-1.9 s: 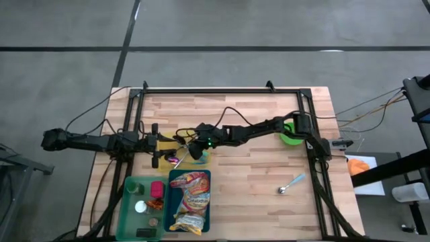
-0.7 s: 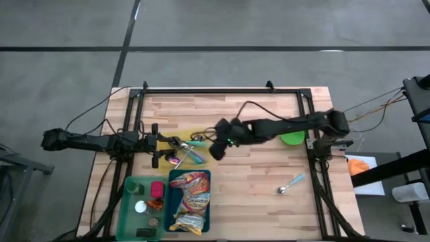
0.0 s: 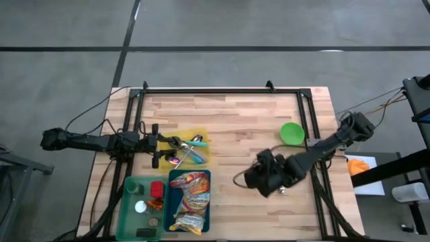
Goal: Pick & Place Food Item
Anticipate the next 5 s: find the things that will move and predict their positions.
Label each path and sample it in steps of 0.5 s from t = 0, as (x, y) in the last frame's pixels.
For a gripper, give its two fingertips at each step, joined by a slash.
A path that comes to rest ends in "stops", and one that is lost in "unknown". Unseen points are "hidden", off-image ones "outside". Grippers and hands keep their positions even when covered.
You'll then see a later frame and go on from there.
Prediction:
robot's right gripper: (251, 168)/(255, 166) (266, 184)/(271, 182) (275, 199)/(281, 198) (277, 201)/(283, 199) (279, 197)/(284, 195) (279, 193)/(284, 191) (279, 191)/(283, 189) (280, 189)/(281, 189) (280, 190)/(280, 190) (280, 188)/(280, 188) (274, 183)/(275, 183)

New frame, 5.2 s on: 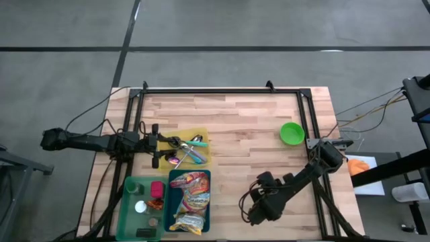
robot's right gripper: (274, 182)/(275, 182) (272, 180)/(273, 180) (272, 179)/(273, 179) (267, 181)/(274, 179) (264, 181)/(271, 178) (269, 196)/(276, 193) (270, 196)/(277, 194) (267, 191)/(274, 188) (281, 186)/(289, 185) (287, 189)/(295, 189) (290, 186)/(294, 179)

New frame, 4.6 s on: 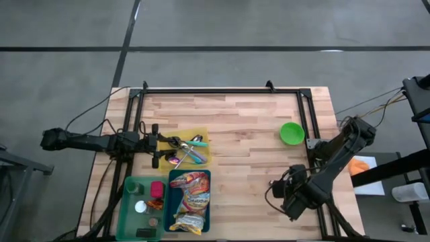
robot's right gripper: (289, 187)/(298, 187) (291, 185)/(293, 177) (290, 184)/(291, 176) (288, 186)/(288, 179) (278, 182)/(280, 176) (269, 186)/(271, 179) (270, 186)/(272, 179) (274, 185)/(276, 178) (276, 186)/(279, 179) (277, 184)/(277, 183) (276, 184)/(277, 183)

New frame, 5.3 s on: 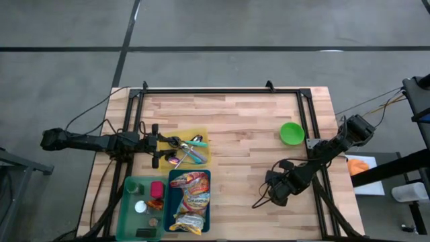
metal scoop with light blue handle: hidden hidden (271, 175) (257, 163) (231, 150) (208, 144) (196, 149) (194, 150) stops
robot's right gripper: (276, 184)/(276, 184) (274, 184)/(274, 184) (266, 179)/(266, 179) (250, 162)/(250, 161) (222, 146)/(222, 146) (202, 135)/(202, 135) (187, 139)/(188, 138) (196, 143)/(196, 143) (198, 143)/(199, 143) (195, 145)/(198, 140) (192, 147)/(196, 139)

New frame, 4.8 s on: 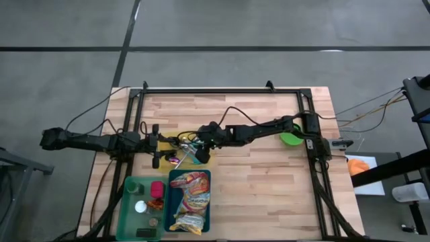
robot's right gripper: (194, 147)/(198, 140) (190, 151)/(192, 141) (221, 161)/(219, 151) (254, 155)/(251, 146) (269, 150)/(267, 141) (279, 156)/(276, 145) stops

